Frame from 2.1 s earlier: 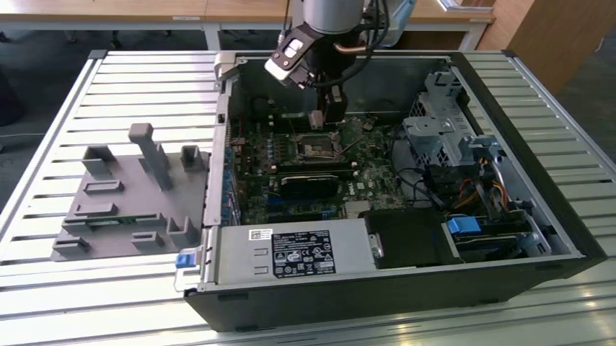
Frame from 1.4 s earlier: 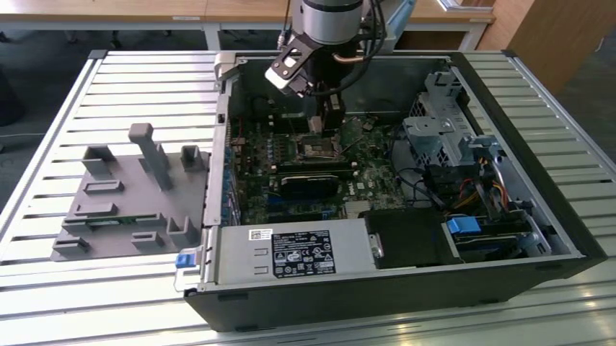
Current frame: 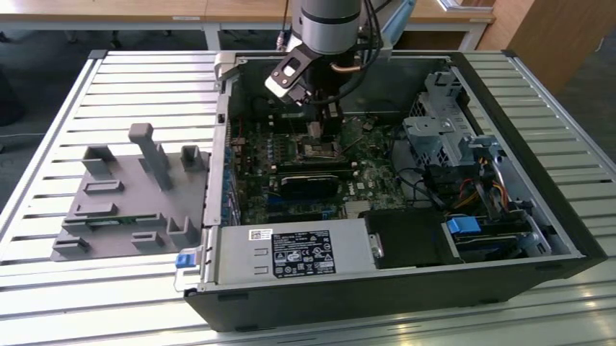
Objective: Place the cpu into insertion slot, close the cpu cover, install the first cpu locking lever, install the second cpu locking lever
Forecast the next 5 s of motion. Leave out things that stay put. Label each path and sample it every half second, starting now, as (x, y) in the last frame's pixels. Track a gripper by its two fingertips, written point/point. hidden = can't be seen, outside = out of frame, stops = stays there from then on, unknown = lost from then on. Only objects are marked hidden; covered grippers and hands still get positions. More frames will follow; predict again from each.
square silver cpu: (321, 129) (320, 132) (320, 135) (320, 136) (319, 137) (318, 139) (318, 140) (317, 142) stops
gripper: (331, 156)/(325, 138) (330, 159)/(325, 140) (330, 161)/(324, 143) (329, 163)/(324, 145) (329, 163)/(324, 145) (328, 164)/(323, 146) (327, 166)/(323, 148) (327, 168)/(322, 150) stops

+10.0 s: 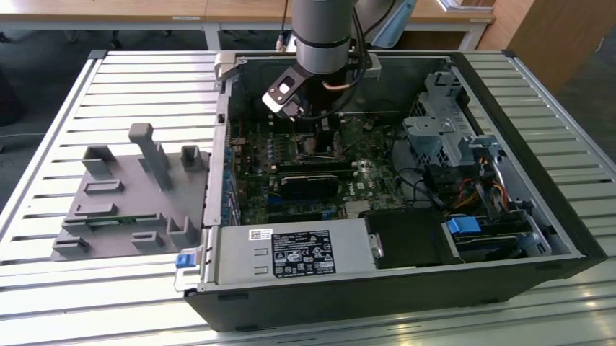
gripper: (326, 166)/(321, 146) (325, 161)/(322, 148) (324, 156)/(323, 152) (324, 154)/(324, 153) (324, 153)/(324, 153) (324, 153)/(324, 152) (324, 152)/(324, 151) (324, 150)/(324, 150) (324, 148)/(324, 148) (324, 146)/(324, 146) (325, 138)/(325, 138)

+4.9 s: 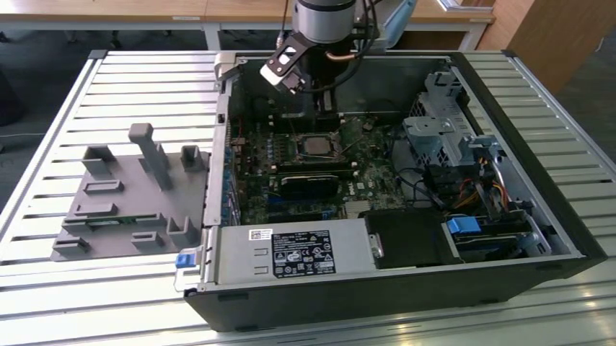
gripper: (325, 140)/(325, 140) (325, 136)/(325, 136) (325, 137)/(325, 137) (326, 141)/(326, 141) (327, 144)/(327, 143) (331, 144)/(331, 144) (336, 143)/(336, 143) (340, 143)/(340, 142) (344, 142)/(344, 142) (347, 142)/(347, 142) (350, 142)/(350, 141)

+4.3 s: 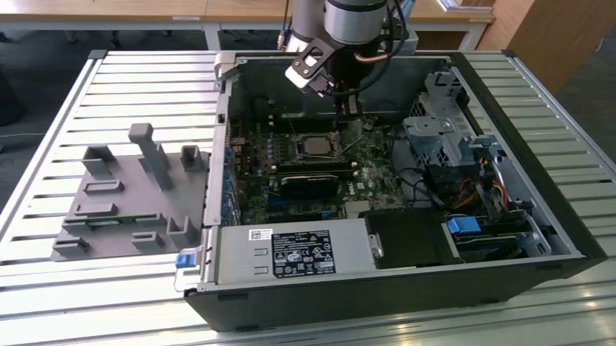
gripper: (346, 142)/(346, 142) (349, 142)/(349, 141) (352, 141)/(352, 141) (357, 141)/(357, 141) (362, 140)/(362, 140) (367, 139)/(367, 139) (373, 138)/(373, 138) (378, 137)/(378, 137) stops

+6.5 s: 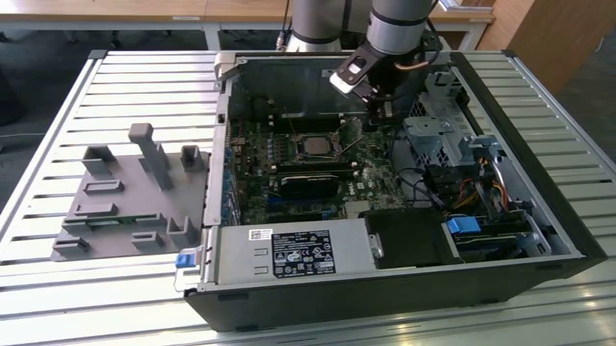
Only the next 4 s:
metal cpu cover: (350, 136) (349, 135) (349, 135) (347, 134) (346, 133) (344, 133) (342, 132) stops
gripper: (376, 141)/(376, 140) (373, 141)/(373, 141) (370, 141)/(370, 141) (368, 142)/(368, 141) (366, 142)/(366, 142) (362, 142)/(362, 142) (357, 143)/(357, 143) (354, 144)/(354, 143) (352, 144)/(352, 144)

